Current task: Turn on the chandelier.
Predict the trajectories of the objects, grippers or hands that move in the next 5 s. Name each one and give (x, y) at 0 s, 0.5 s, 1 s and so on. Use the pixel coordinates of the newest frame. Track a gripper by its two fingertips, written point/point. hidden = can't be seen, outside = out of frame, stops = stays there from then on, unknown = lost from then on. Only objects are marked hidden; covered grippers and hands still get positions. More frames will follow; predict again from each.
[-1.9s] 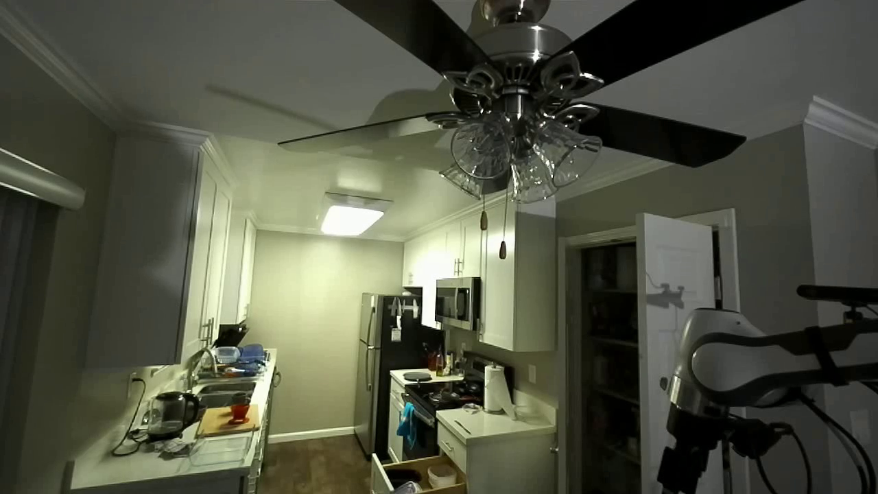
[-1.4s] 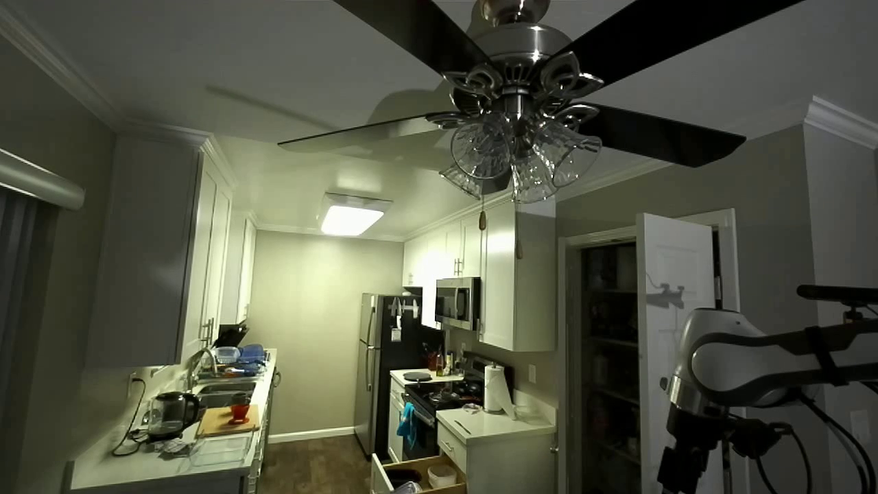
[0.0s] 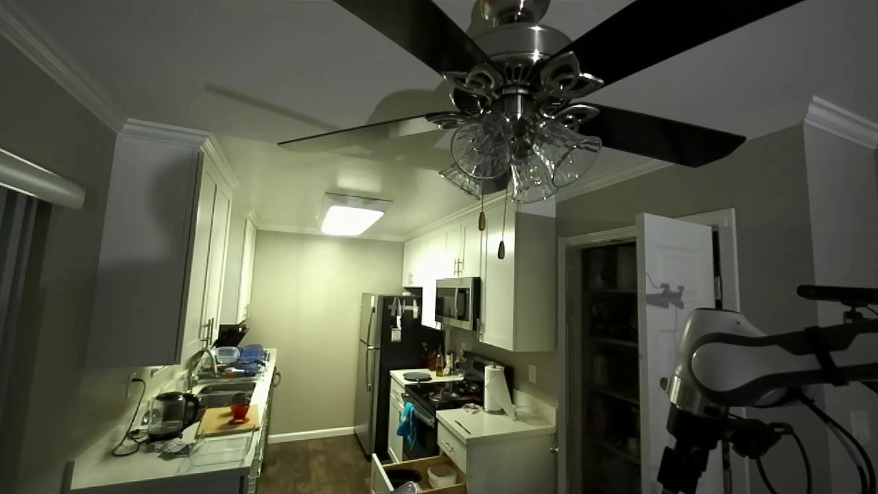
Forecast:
gripper: outside outside (618, 492)/outside (551, 411)/(524, 426) (516, 322)/(478, 321) (536, 268)/(498, 262) (544, 271)/(505, 266) (544, 270)/(504, 265) (535, 241)/(495, 237) (531, 246)/(492, 247) (540, 227)/(502, 228)

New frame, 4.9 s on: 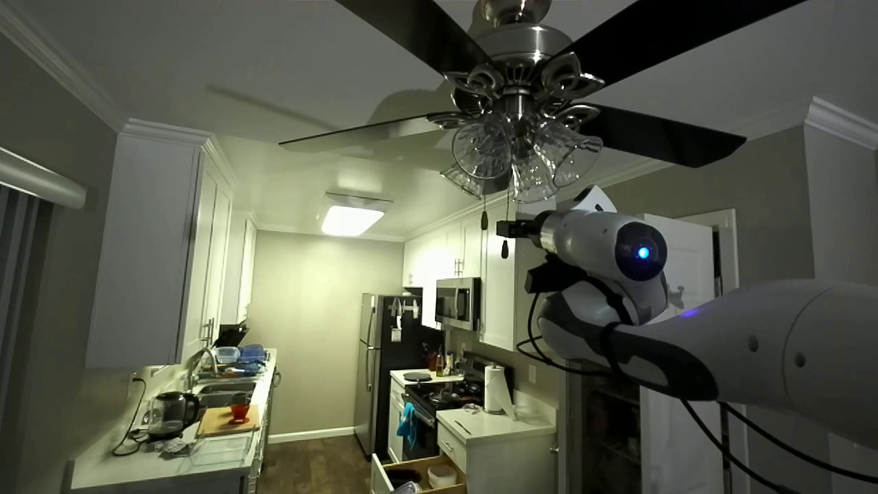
gripper: (541, 224)/(503, 225) (538, 240)/(501, 242) (530, 242)/(508, 244) (528, 243)/(509, 244) (532, 244)/(497, 247) (523, 245)/(502, 247) (517, 246)/(503, 247) (515, 247)/(503, 248) (505, 249)/(504, 249) (511, 250)/(505, 250) (517, 251)/(494, 253)

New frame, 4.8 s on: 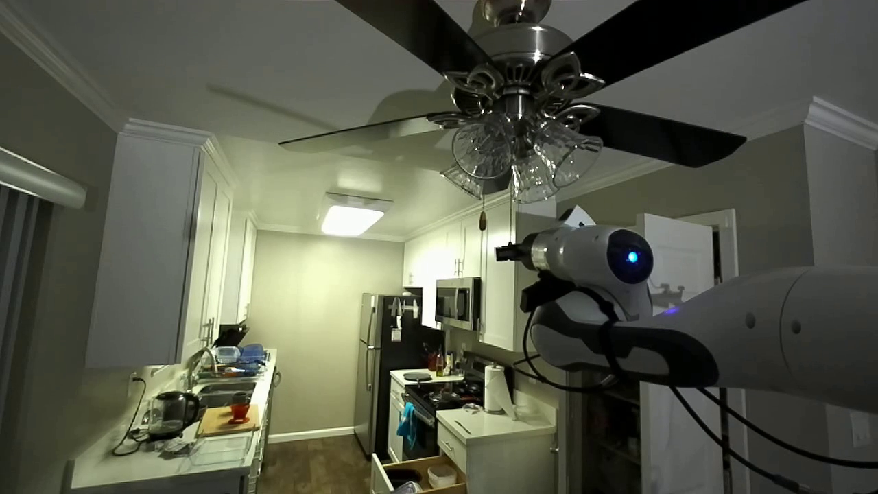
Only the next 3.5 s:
pull chain with wooden knob: (510, 247) (510, 247) (504, 247) (510, 242) (508, 212) (506, 211) (506, 223) (506, 231)
gripper: (515, 250)/(499, 251) (516, 252)/(493, 254) (507, 252)/(500, 252) (512, 258)/(505, 259) (519, 259)/(512, 261) (517, 275)/(496, 279) (527, 284)/(492, 290) (539, 286)/(505, 292)

